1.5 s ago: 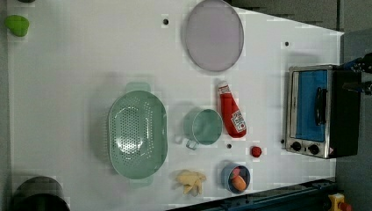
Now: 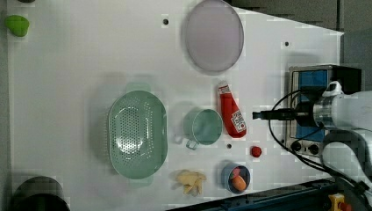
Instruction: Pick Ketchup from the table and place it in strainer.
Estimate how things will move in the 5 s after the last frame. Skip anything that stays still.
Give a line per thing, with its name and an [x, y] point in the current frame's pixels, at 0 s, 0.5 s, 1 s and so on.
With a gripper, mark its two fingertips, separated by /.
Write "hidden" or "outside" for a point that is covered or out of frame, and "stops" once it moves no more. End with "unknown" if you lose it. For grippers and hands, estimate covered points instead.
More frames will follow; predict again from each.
red ketchup bottle: [232, 111] [232, 111] [235, 111] [244, 109] [252, 108] [286, 103] [253, 108] [197, 121] [161, 129] [146, 133] [135, 133]
black robot gripper: [253, 115]/[256, 116] [235, 118]/[239, 119] [231, 121]/[236, 121] [236, 121]/[241, 121] [242, 122]/[246, 122] [272, 122]/[275, 122] [237, 130]/[242, 131] [180, 145]/[186, 144] [143, 146]/[150, 146] [142, 137]/[151, 138] [158, 115]/[169, 119]

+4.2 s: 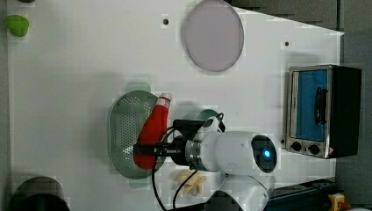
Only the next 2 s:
red ketchup bottle: [152, 133] [141, 133] [134, 133] stops
black robot gripper: [134, 149]/[141, 148] [150, 127]/[160, 129] [202, 97]/[217, 108] [262, 73]/[281, 95] outside

